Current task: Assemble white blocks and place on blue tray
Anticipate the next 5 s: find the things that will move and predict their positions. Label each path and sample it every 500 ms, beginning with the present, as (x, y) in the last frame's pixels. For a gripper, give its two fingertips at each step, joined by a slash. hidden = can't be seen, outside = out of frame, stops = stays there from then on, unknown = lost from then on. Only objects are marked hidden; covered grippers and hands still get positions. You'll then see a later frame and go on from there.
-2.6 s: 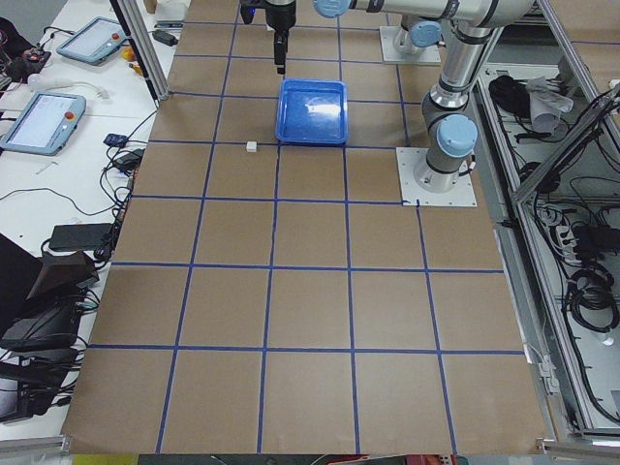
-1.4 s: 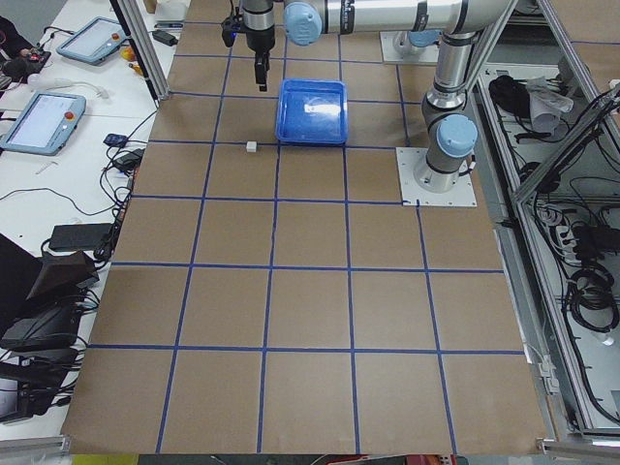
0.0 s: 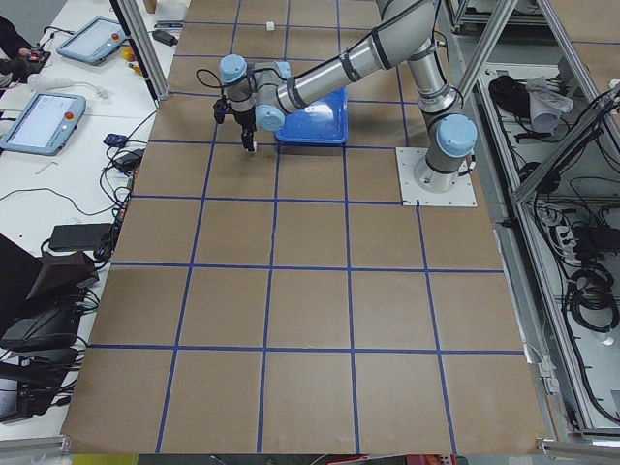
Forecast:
small white block: (252, 146) (252, 146) (252, 146) (249, 140) (255, 133) (269, 121) (287, 116) (304, 112) (311, 112) (317, 113) (321, 114)
robot's left gripper: (253, 151)/(255, 133) (253, 156)/(255, 138) (253, 154)/(254, 143) (251, 150)/(252, 143) (253, 136)/(254, 129) (270, 124)/(271, 117) (291, 116)/(291, 110) (307, 115)/(307, 109) (312, 116)/(312, 110) (319, 118)/(319, 112) (322, 118)/(322, 111)
robot's right gripper: outside outside (287, 1)/outside (284, 7)/(265, 6) (280, 14)/(262, 13) (279, 18)/(261, 18) (280, 23)/(262, 23) (279, 24)/(263, 25) (274, 26)/(267, 26) stops

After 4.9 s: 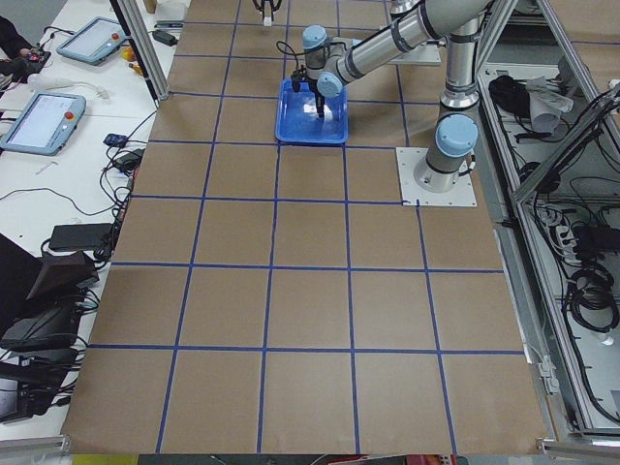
small white block: (267, 20) (273, 27) (278, 34) hidden hidden hidden hidden hidden hidden hidden hidden
robot's left gripper: (322, 117)/(322, 111) (322, 120)/(322, 108) (316, 119)/(316, 104) (313, 121)/(313, 103) (320, 124)/(319, 110) (323, 119)/(323, 119) stops
robot's right gripper: (272, 22)/(265, 21) (279, 32)/(271, 32) (283, 47)/(275, 47) (291, 60)/(283, 60) (298, 72)/(289, 71) (305, 80)/(296, 79) (311, 86)/(303, 85) (316, 95)/(308, 95) (318, 100)/(310, 100) (321, 104)/(312, 104) (322, 105)/(314, 105)

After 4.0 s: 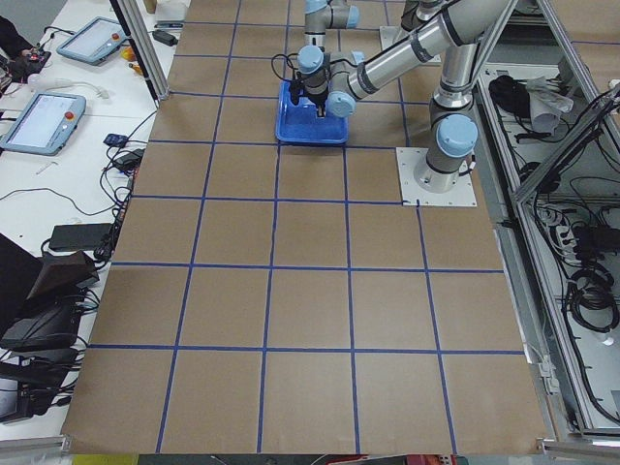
robot's right gripper: (318, 100)/(310, 99) (320, 104)/(312, 103) (322, 105)/(314, 105) (324, 106)/(316, 106) (324, 106)/(316, 106) (324, 106)/(316, 106) (324, 106)/(316, 106) (324, 107)/(316, 107) (328, 106)/(313, 106) stops

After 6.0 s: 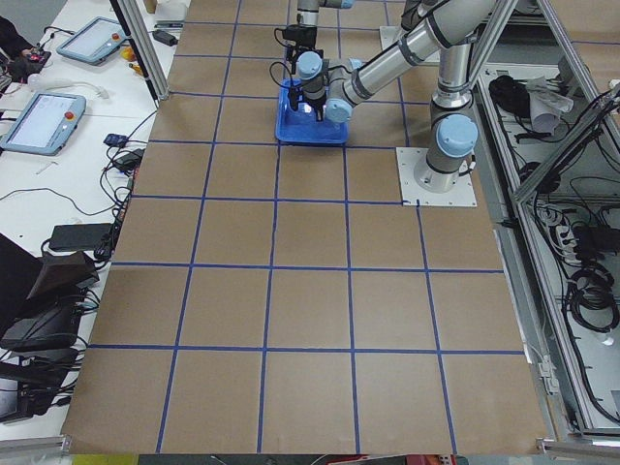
robot's left gripper: (321, 118)/(321, 118) (321, 118)/(321, 118) (321, 118)/(321, 118) (321, 118)/(321, 118) (321, 117)/(321, 117) (319, 116)/(319, 116) (309, 113)/(309, 113) (303, 111)/(303, 111) (300, 100)/(300, 100) (302, 87)/(302, 87) (291, 84)/(293, 77)
robot's right gripper: (312, 80)/(294, 76) (294, 43)/(281, 38) (285, 23)/(281, 13) (282, 6)/outside outside outside outside outside stops

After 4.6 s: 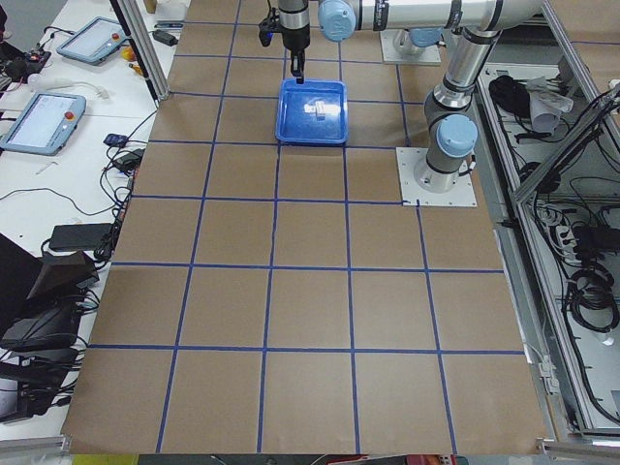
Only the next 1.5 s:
robot's left gripper: (300, 85)/(300, 85) (288, 83)/(290, 70) (286, 76)/(289, 56) (287, 74)/(291, 54)

